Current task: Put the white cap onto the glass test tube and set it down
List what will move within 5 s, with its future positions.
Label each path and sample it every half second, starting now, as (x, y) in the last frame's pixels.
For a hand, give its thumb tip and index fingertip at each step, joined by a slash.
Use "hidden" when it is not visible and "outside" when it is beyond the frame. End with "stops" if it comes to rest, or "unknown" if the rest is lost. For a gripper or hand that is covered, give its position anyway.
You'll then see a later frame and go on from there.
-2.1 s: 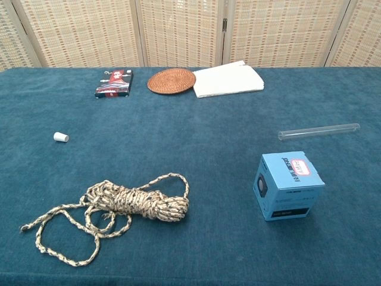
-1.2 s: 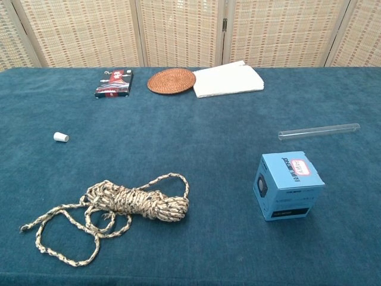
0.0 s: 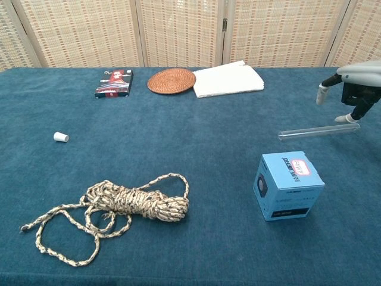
white cap: (61, 137) (61, 137) (61, 137) (61, 137) (61, 137) (61, 137) (61, 137) (61, 137) (61, 137) (63, 137) (69, 138)
glass test tube: (319, 132) (319, 132) (319, 132) (319, 132) (320, 130) (318, 114) (318, 81) (331, 73) (334, 81) (337, 83) (340, 82)
left robot hand: outside outside outside outside outside outside outside (10, 106)/(23, 105) (28, 125)/(44, 127) (41, 130)/(56, 132) (51, 130)/(66, 132)
right robot hand: (336, 120)/(319, 103) (326, 130)/(315, 120) (323, 136)/(315, 126) (321, 137)/(316, 128) (320, 135)/(317, 127) (319, 119)/(315, 111) (320, 88)/(315, 79) (335, 79)/(329, 71) (339, 87)/(333, 78) (342, 90)/(336, 80) (345, 90)/(340, 80)

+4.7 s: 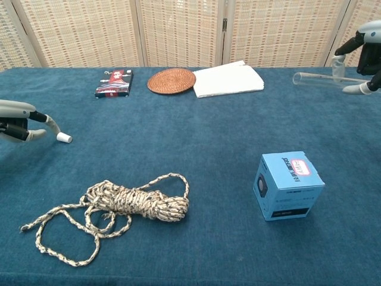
white cap: (64, 138) (73, 138) (72, 138) (71, 138) (71, 138) (71, 138) (71, 138) (71, 138) (73, 136) (77, 109) (89, 54)
glass test tube: (338, 83) (341, 82) (343, 81) (344, 81) (345, 85) (346, 88) (346, 89) (346, 90) (348, 90) (331, 90) (273, 85)
left robot hand: (45, 132)/(59, 133) (56, 128)/(71, 132) (49, 101)/(67, 96) (45, 115)/(68, 95) (56, 130)/(75, 114) (64, 137)/(77, 125) (66, 139)/(75, 129) (68, 140)/(74, 133) (70, 137)/(76, 131) (74, 110)/(79, 103) (86, 55)/(91, 47)
right robot hand: (344, 90)/(338, 80) (347, 90)/(341, 80) (348, 89)/(342, 79) (350, 89)/(344, 79) (350, 93)/(344, 83) (351, 96)/(345, 86) (351, 97)/(345, 87) (351, 98)/(346, 88) (353, 98)/(347, 89) (334, 97)/(328, 88) (276, 94)/(272, 85)

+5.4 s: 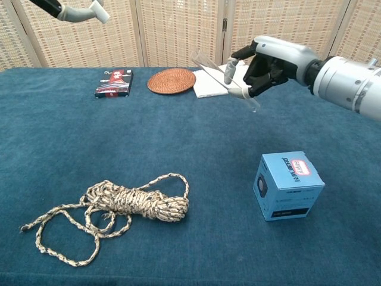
white cap: (99, 12) (131, 5) (150, 5) (157, 9) (159, 12) (158, 18) (160, 25) (164, 30) (163, 41) (176, 72) (190, 107)
glass test tube: (226, 82) (202, 66) (193, 61) (190, 61) (188, 62) (188, 65) (188, 69) (187, 72) (195, 76) (221, 93) (237, 116)
left robot hand: (95, 12)/(100, 3) (126, 5)/(131, 0) (145, 5)/(149, 0) (151, 10)/(156, 1) (154, 15)/(159, 3) (153, 20)/(158, 8) (155, 28)/(159, 16) (160, 33)/(165, 21) (153, 41)/(159, 22) (125, 54)/(139, 6) (97, 67)/(111, 22)
right robot hand: (229, 91)/(227, 82) (205, 78)/(204, 69) (196, 73)/(196, 65) (192, 73)/(193, 66) (190, 74)/(191, 66) (190, 75)/(191, 68) (189, 78)/(190, 70) (188, 80)/(188, 72) (192, 82)/(194, 75) (216, 98)/(217, 91) (231, 122)/(231, 114)

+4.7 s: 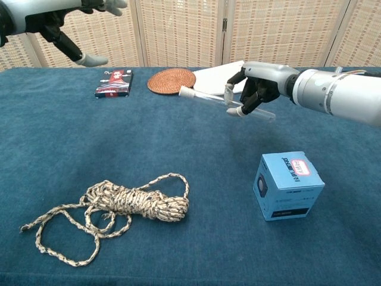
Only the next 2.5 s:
white cap: (187, 92) (193, 117) (195, 141) (193, 135) stops
glass test tube: (233, 105) (239, 123) (239, 133) (235, 128) stops
left robot hand: (107, 60)/(120, 14) (90, 71)/(105, 27) (89, 77)/(102, 33) (61, 70)/(73, 26) outside outside
right robot hand: (227, 111)/(228, 104) (233, 129)/(233, 121) (236, 139)/(231, 127) (252, 114)/(242, 94) (371, 60)/(357, 49) outside

